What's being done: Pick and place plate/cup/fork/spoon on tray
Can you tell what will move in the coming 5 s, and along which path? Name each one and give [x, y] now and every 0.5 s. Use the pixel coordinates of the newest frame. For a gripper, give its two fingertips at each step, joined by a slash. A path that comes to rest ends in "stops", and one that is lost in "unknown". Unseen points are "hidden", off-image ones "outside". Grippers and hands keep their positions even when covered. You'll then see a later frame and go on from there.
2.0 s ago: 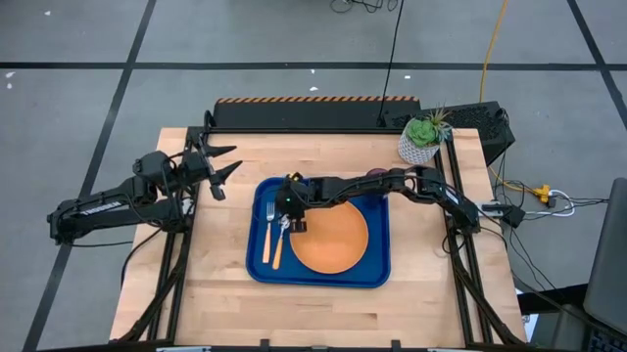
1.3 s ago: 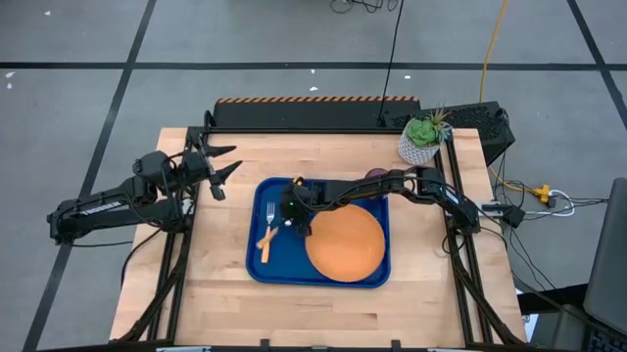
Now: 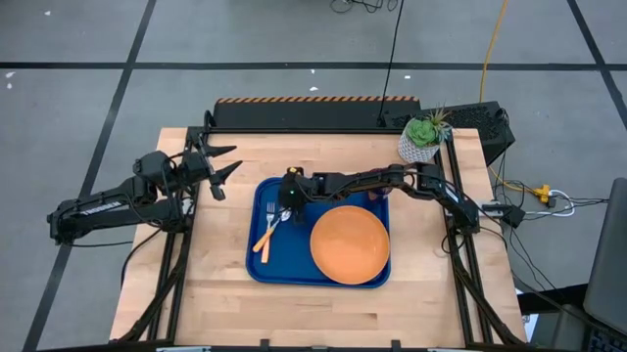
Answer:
robot's left gripper: [237, 147]/[243, 161] [238, 147]/[243, 161] [238, 147]/[243, 161] [233, 147]/[241, 158] [242, 188]/[247, 199] [234, 224]/[241, 233] [243, 236]/[248, 246] [243, 239]/[248, 250] [251, 241]/[255, 252] stops
robot's right gripper: [283, 202]/[282, 195] [287, 201]/[287, 194] [277, 217]/[276, 210] [287, 235]/[285, 228] [286, 216]/[287, 208] [299, 198]/[301, 189] [332, 188]/[335, 178] stops

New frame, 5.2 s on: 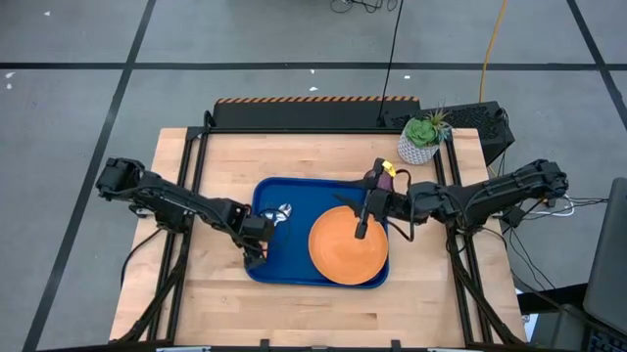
robot's left gripper: [255, 244]/[259, 255] [262, 250]/[265, 260] [267, 245]/[270, 255] [271, 235]/[273, 247] [272, 230]/[269, 242] [272, 225]/[271, 237] [273, 226]/[272, 238] [272, 234]/[271, 247] [273, 237]/[272, 249] [273, 239]/[272, 251] [286, 218]/[285, 231]
robot's right gripper: [331, 191]/[334, 182] [332, 191]/[334, 181] [331, 189]/[334, 180] [331, 190]/[334, 180] [331, 190]/[334, 180] [331, 190]/[334, 180] [331, 190]/[333, 180] [331, 190]/[333, 180] [331, 190]/[333, 180] [331, 190]/[333, 180] [345, 199]/[347, 191]

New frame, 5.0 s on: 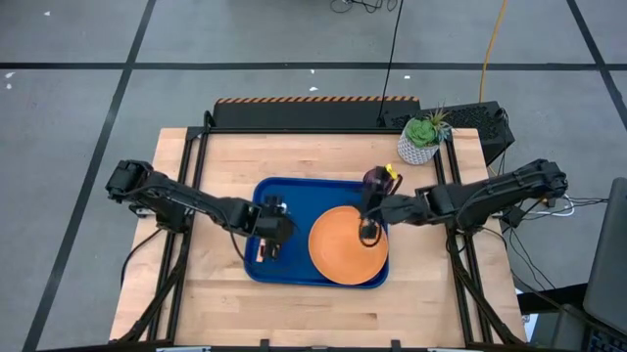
orange plate: [348, 244] [348, 244] [348, 244] [348, 244] [346, 244] [343, 244] [343, 244] [338, 242] [336, 242] stops
robot's left gripper: [286, 218]/[285, 231] [307, 209]/[306, 222] [306, 203]/[305, 218] [305, 205]/[303, 220] [304, 205]/[303, 220] [303, 209]/[302, 224] [302, 211]/[300, 226] [300, 211]/[299, 226] stops
robot's right gripper: [345, 199]/[347, 191] [379, 231]/[381, 224] [388, 243]/[390, 236] [392, 243]/[395, 236] [386, 244]/[389, 237] [382, 242]/[384, 235] [369, 240]/[371, 233] [357, 244]/[358, 237] [351, 237]/[352, 231] [346, 240]/[347, 233] [340, 239]/[341, 232]

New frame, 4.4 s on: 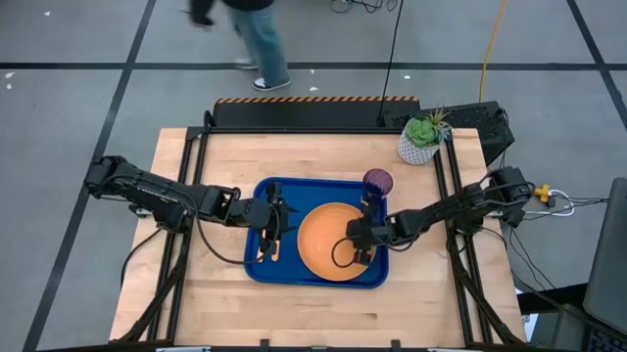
orange plate: [336, 242] [333, 240] [330, 239] [327, 239] [325, 238] [324, 238] [324, 238] [324, 238] [324, 238] [325, 236] [326, 233]
robot's right gripper: [347, 237]/[348, 230] [341, 241]/[342, 234] [337, 235]/[338, 229] [331, 237]/[332, 231] [328, 235]/[329, 229] [327, 233]/[328, 226] [347, 257]/[346, 249] [364, 306]/[363, 298] [368, 301]/[368, 293] [370, 297]/[370, 289] [373, 286]/[373, 278]

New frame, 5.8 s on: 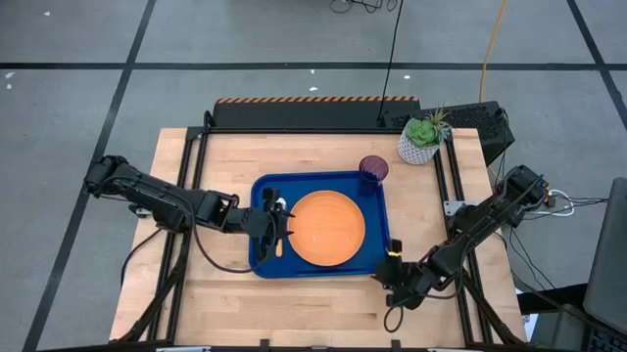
robot's left gripper: [295, 216]/[294, 231] [295, 217]/[293, 232] [295, 217]/[293, 232] [295, 217]/[293, 232] [295, 217]/[293, 232] [290, 200]/[291, 215] [263, 196]/[263, 197] [256, 199]/[256, 199] [253, 202]/[253, 203] [244, 205]/[244, 205] [244, 204]/[244, 206]
robot's right gripper: [370, 276]/[370, 268] [373, 268]/[374, 260] [374, 272]/[375, 264] [374, 277]/[374, 269] [372, 280]/[372, 272] [366, 274]/[366, 265] [383, 238]/[383, 238] [383, 224]/[383, 224] [386, 228]/[386, 228] [391, 224]/[391, 224] [393, 225]/[393, 225]

